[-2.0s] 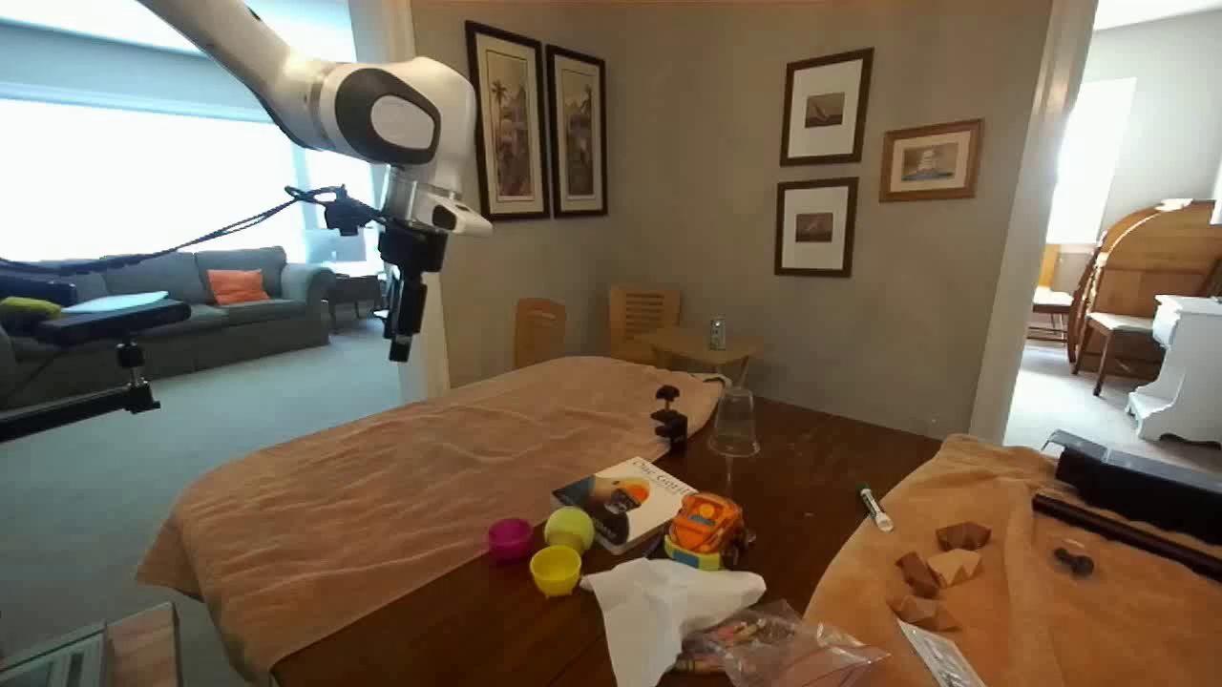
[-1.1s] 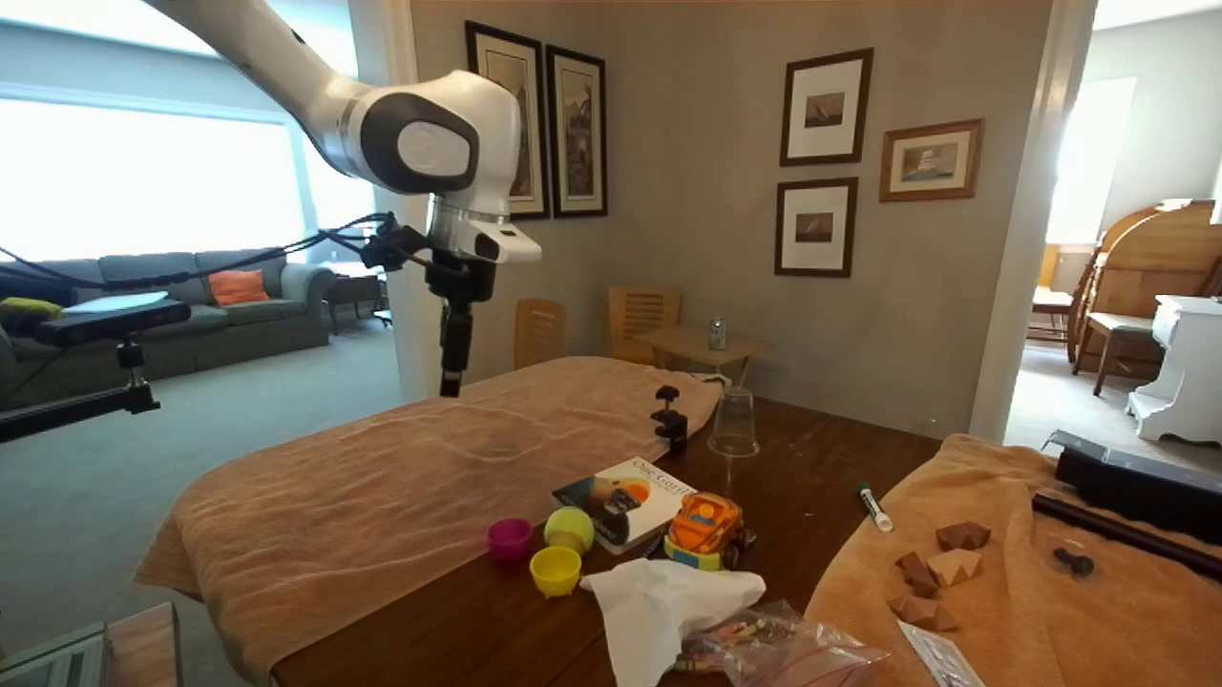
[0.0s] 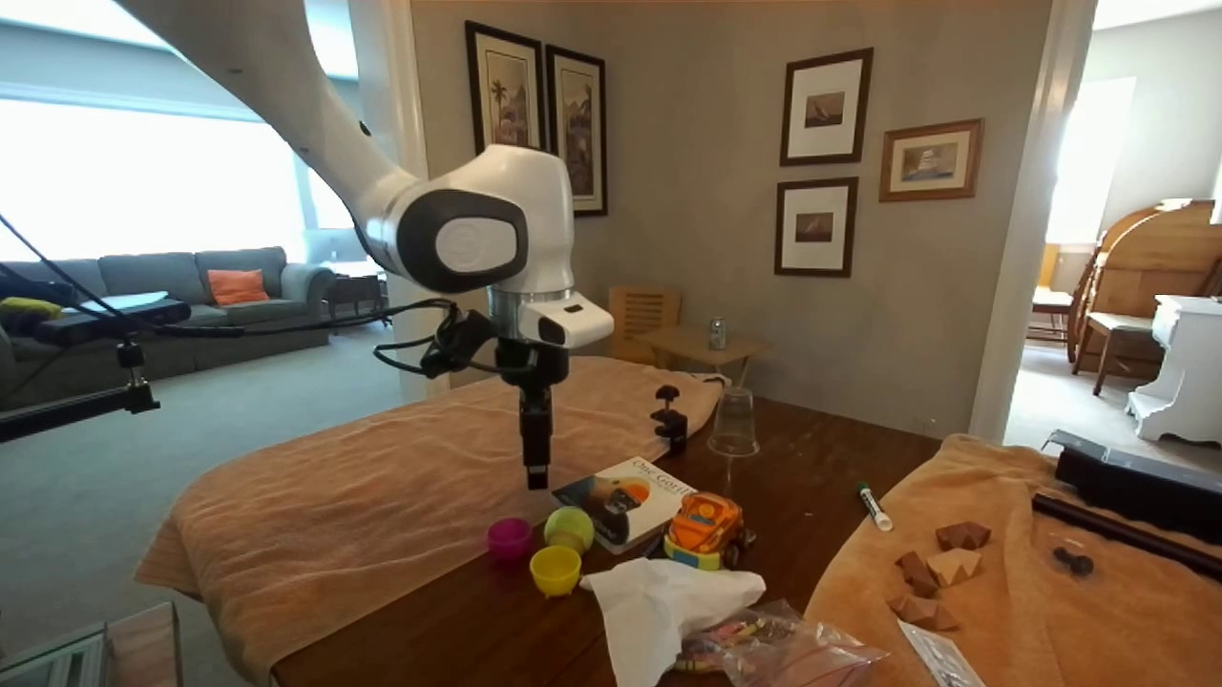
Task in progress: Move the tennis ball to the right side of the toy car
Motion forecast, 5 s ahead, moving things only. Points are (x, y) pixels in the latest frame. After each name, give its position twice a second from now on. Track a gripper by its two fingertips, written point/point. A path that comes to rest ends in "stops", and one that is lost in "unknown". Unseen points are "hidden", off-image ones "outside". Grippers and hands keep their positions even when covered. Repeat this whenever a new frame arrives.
gripper: (540, 486)/(540, 447) (546, 501)/(546, 460) (565, 542)/(563, 497) (559, 548)/(553, 504) (562, 549)/(550, 506) (569, 550)/(549, 510) (582, 544)/(555, 509) (595, 541)/(566, 507) (597, 549)/(568, 515) (592, 551)/(564, 519) (587, 551)/(567, 527)

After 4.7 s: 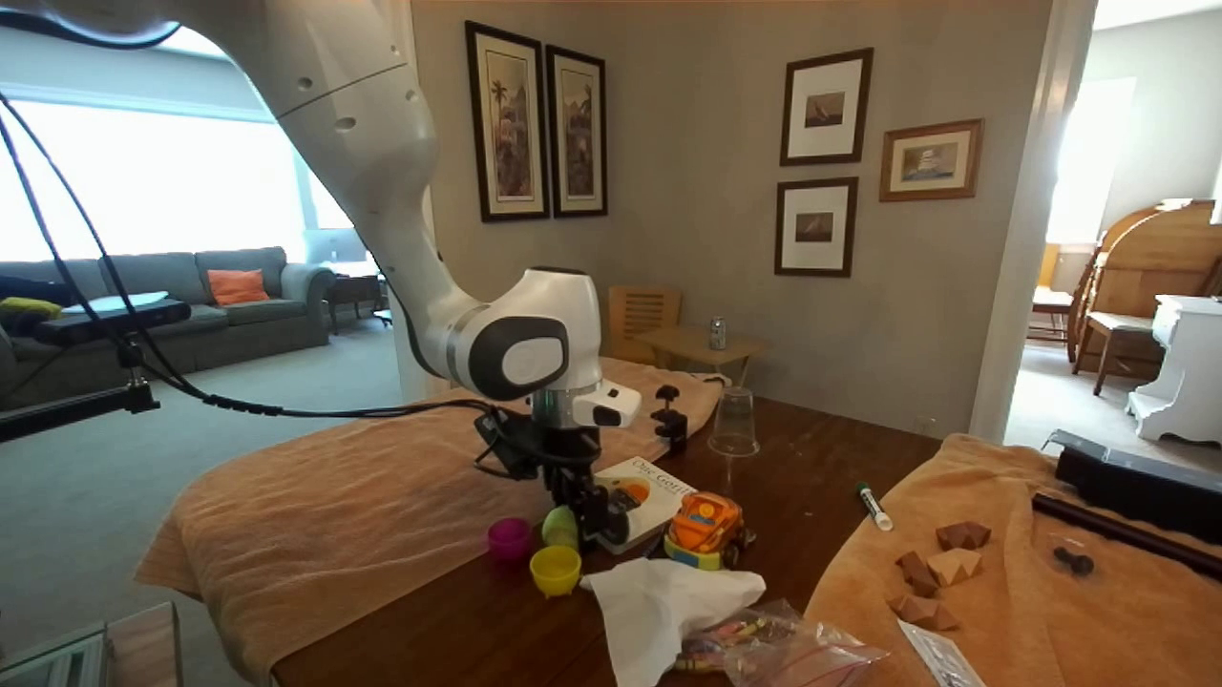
tennis ball: (565, 531) (557, 524) (557, 492) (624, 454) (688, 448) (748, 450) (780, 475) (785, 507) (783, 530) (785, 541) (778, 547)
gripper: (588, 551)/(567, 526) (582, 548)/(562, 525) (573, 518)/(557, 495) (642, 481)/(629, 454) (715, 455)/(702, 427) (781, 467)/(767, 435) (807, 500)/(792, 466) (809, 535)/(795, 499) (802, 559)/(789, 522) (803, 573)/(790, 537) (803, 580)/(786, 534)

